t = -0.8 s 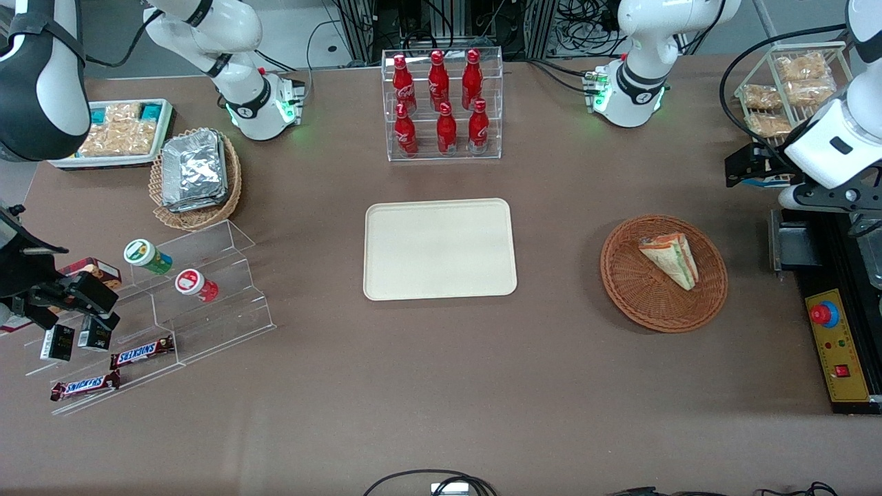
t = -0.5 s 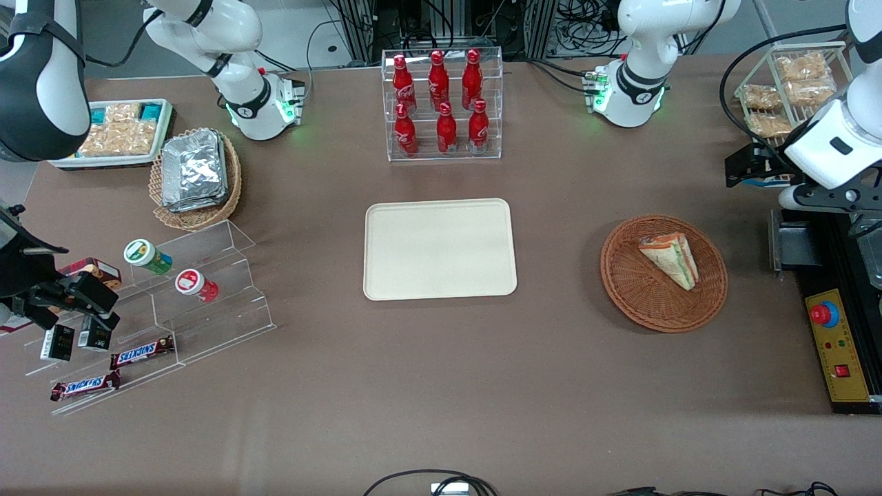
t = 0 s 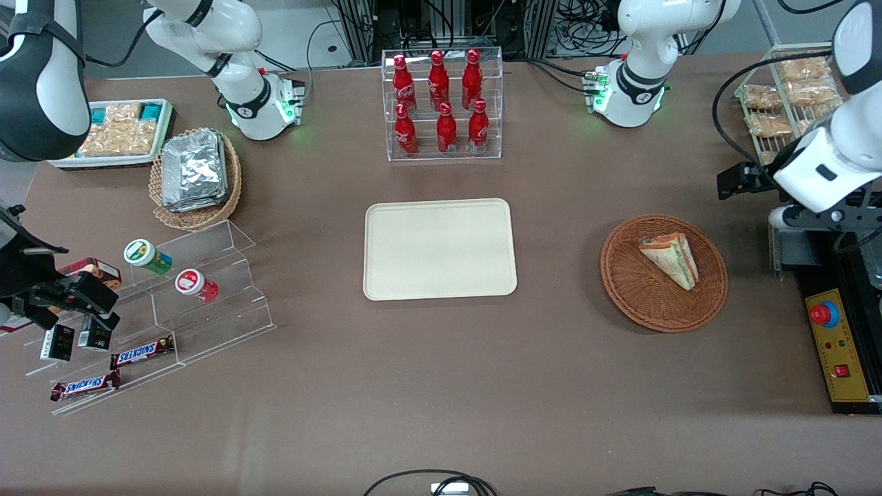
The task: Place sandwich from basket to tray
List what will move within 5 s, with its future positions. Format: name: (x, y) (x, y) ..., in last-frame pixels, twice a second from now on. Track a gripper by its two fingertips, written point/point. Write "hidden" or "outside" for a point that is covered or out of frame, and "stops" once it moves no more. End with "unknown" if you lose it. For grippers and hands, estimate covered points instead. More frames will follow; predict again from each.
wrapped triangular sandwich: (671, 259) (671, 259) (671, 259) (671, 259) (671, 259) (671, 259) (675, 261) (696, 250) (710, 236) (650, 239) (582, 243)
gripper: (723, 195)/(779, 196) (710, 226)/(758, 220) (689, 245)/(729, 231) (673, 253)/(707, 236) (663, 261)/(692, 242) (657, 267)/(684, 248) (670, 262)/(680, 255) (690, 250)/(696, 246) (715, 229)/(724, 226) (654, 227)/(664, 227) (563, 214)/(573, 216)

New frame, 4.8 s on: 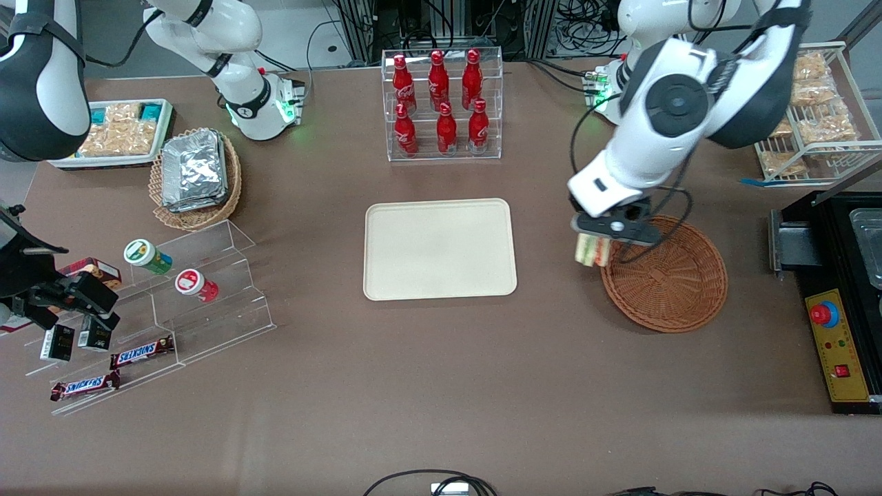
wrapped triangular sandwich: (597, 244) (555, 240) (513, 237) (491, 233) (482, 231) stops
gripper: (592, 218)/(602, 220) (531, 211)/(540, 213) (503, 215)/(512, 217) (484, 222)/(490, 223) (477, 222)/(483, 223) (473, 221)/(489, 223) (467, 228)/(503, 229) (513, 270)/(554, 258) (575, 289)/(615, 269) (622, 274)/(667, 258) (676, 250)/(727, 239)

